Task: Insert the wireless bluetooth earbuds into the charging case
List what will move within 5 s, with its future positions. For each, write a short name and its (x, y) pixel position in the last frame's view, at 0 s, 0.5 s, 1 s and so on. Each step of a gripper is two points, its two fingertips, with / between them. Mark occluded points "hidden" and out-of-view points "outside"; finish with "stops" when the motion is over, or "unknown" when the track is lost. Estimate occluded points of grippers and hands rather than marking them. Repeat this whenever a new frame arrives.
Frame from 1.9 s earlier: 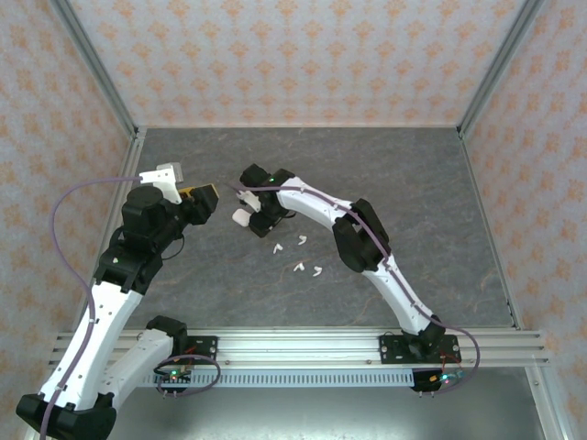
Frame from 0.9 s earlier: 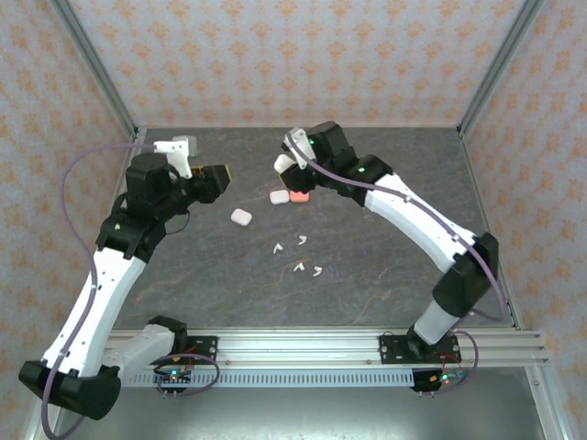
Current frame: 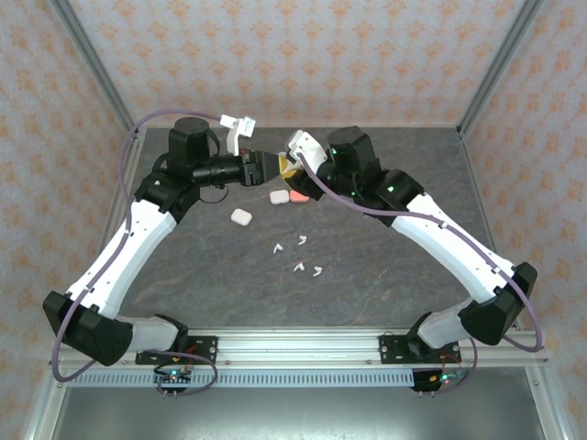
white charging case: (288, 163) (287, 163) (287, 162) (286, 170) (279, 179) (282, 182) (289, 183) (290, 184) (287, 187) (286, 192) (281, 195)
robot's left gripper: (277, 161)/(286, 162) (279, 163)/(287, 164) (281, 168)/(286, 169) (283, 174)/(286, 174) (273, 184)/(276, 186) (278, 188)/(280, 192) (284, 185)/(286, 189) (285, 186)/(287, 190) (282, 188)/(284, 192) (282, 197)/(284, 202) (276, 204)/(278, 209)
robot's right gripper: (288, 173)/(296, 161) (287, 173)/(295, 161) (286, 174)/(293, 162) (284, 186)/(302, 160) (310, 172)/(333, 160) (291, 182)/(307, 174) (289, 191)/(306, 182) (292, 190)/(309, 182) (292, 189)/(309, 182) (296, 181)/(315, 175) (330, 186)/(348, 188)

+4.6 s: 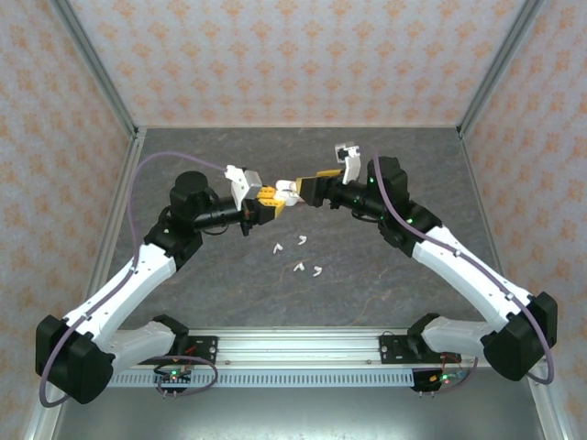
white charging case: (286, 192) (276, 192) (255, 177) (246, 173) (246, 174) (246, 175) (261, 179) (286, 188) (295, 192) stops
robot's left gripper: (282, 197)/(284, 202) (275, 203)/(277, 208) (253, 182)/(256, 184) (243, 178)/(247, 179) (244, 179)/(247, 180) (244, 180)/(247, 181) (247, 180)/(251, 182) (283, 191)/(285, 194) (292, 197)/(294, 201) stops
robot's right gripper: (298, 181)/(317, 175) (328, 194)/(345, 196) (289, 241)/(306, 238) (266, 239)/(281, 234) (271, 247)/(282, 243) (275, 246)/(279, 245) (286, 221)/(290, 220) (309, 181)/(313, 179) (298, 181)/(303, 179) (294, 186)/(298, 184) (292, 189)/(297, 187)

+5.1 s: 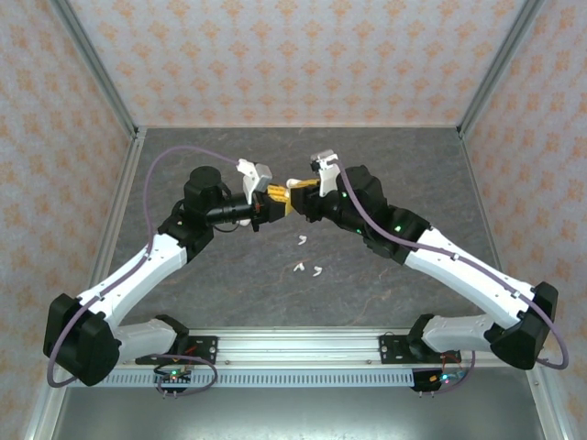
white charging case: (296, 192) (294, 188) (283, 186) (274, 188) (271, 192) (271, 193) (271, 194) (275, 196) (291, 202) stops
white earbud: hidden hidden (288, 188) (279, 189) (276, 193) (275, 194) (275, 195) (280, 197) (296, 204) stops
white earbud: (317, 271) (317, 271) (317, 271) (317, 271) (317, 271) (317, 271) (316, 270) (316, 262) hidden hidden (291, 196)
robot's left gripper: (292, 196)/(294, 200) (291, 194)/(293, 198) (277, 191)/(280, 195) (267, 195)/(271, 199) (267, 197)/(270, 201) (266, 198)/(270, 202) (266, 198)/(269, 202) (273, 201)/(276, 205) (287, 207)/(289, 211) stops
robot's right gripper: (291, 189)/(298, 186) (300, 181)/(316, 175) (330, 192)/(348, 193) (318, 240)/(334, 242) (310, 261)/(325, 263) (313, 265)/(324, 266) (317, 265)/(322, 266) (318, 235)/(323, 235) (316, 189)/(321, 186) (302, 190)/(307, 186) (299, 194)/(303, 190)

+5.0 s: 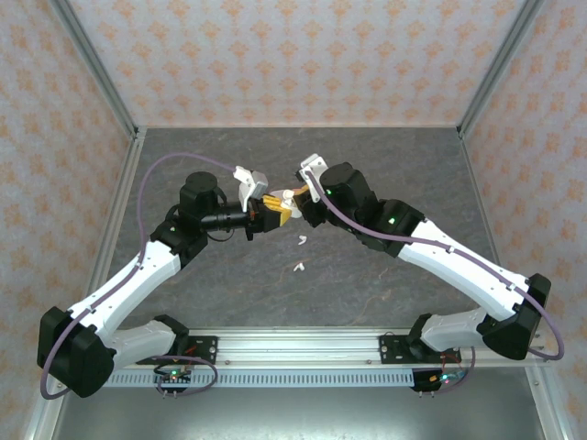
white charging case: (292, 203) (292, 203) (292, 202) (291, 197) (291, 195) (290, 193) (290, 192) (291, 192) (291, 193) (294, 194) (300, 183)
robot's left gripper: (288, 208)/(290, 211) (288, 207)/(290, 211) (288, 204)/(290, 208) (287, 201)/(289, 205) (287, 199)/(289, 203) (287, 198)/(288, 202) (287, 197)/(288, 201) (287, 198)/(288, 202) (288, 197)/(290, 201) (289, 197)/(291, 200) (289, 181)/(292, 183)
robot's right gripper: (299, 194)/(303, 190) (299, 199)/(304, 196) (299, 198)/(305, 194) (296, 197)/(304, 192) (292, 195)/(307, 188) (295, 185)/(319, 175) (286, 196)/(311, 186) (275, 198)/(295, 189) (281, 198)/(300, 187) (300, 187)/(328, 177) (372, 166)/(408, 175)

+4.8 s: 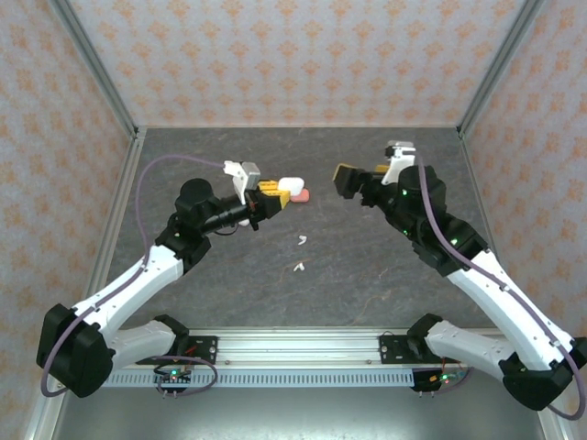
white charging case: (291, 186) (319, 177) (331, 186) (332, 189) (330, 194) stops
robot's left gripper: (285, 188)/(288, 191) (309, 172)/(312, 173) (328, 189)/(332, 188) (330, 190)/(334, 190) (324, 191)/(334, 190) (314, 185)/(329, 185) (285, 165)/(305, 168) (214, 167)/(247, 165) (183, 190)/(215, 178) (157, 205)/(190, 189) (162, 205)/(194, 191)
robot's right gripper: (342, 167)/(376, 168) (383, 169)/(419, 179) (380, 180)/(417, 187) (378, 184)/(416, 185) (372, 180)/(410, 178) (371, 178)/(409, 177) (384, 173)/(419, 181) (332, 187)/(365, 189) (269, 214)/(301, 205) (235, 220)/(258, 208) (227, 226)/(247, 212)

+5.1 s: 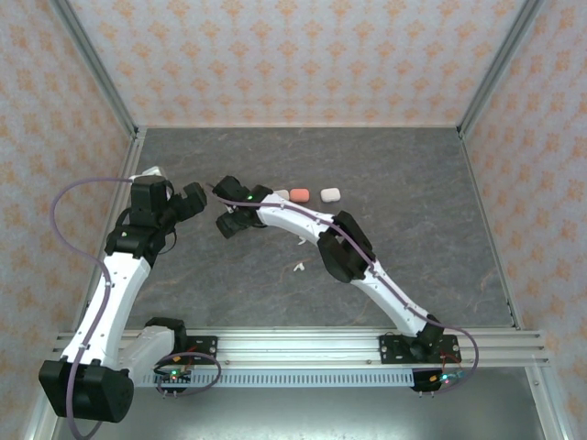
white charging case: hidden (238, 215) (246, 213) (261, 195) (271, 183) (277, 178) (277, 178) (277, 179) (278, 179) (284, 182) (289, 183)
robot's left gripper: (163, 206)/(195, 191) (163, 204)/(196, 191) (166, 201)/(200, 190) (193, 186)/(217, 179) (226, 173)/(239, 171) (263, 178)/(272, 176) (274, 181)/(280, 181) (275, 180)/(277, 181) (269, 179)/(272, 181) (281, 181)/(283, 185) (286, 184)/(288, 189)
robot's right gripper: (227, 228)/(247, 215) (234, 227)/(247, 218) (244, 226)/(253, 220) (258, 201)/(268, 194) (280, 185)/(289, 175) (284, 186)/(290, 173) (277, 187)/(284, 175) (278, 187)/(285, 174) (284, 203)/(310, 172) (296, 194)/(327, 172) (300, 183)/(333, 165)

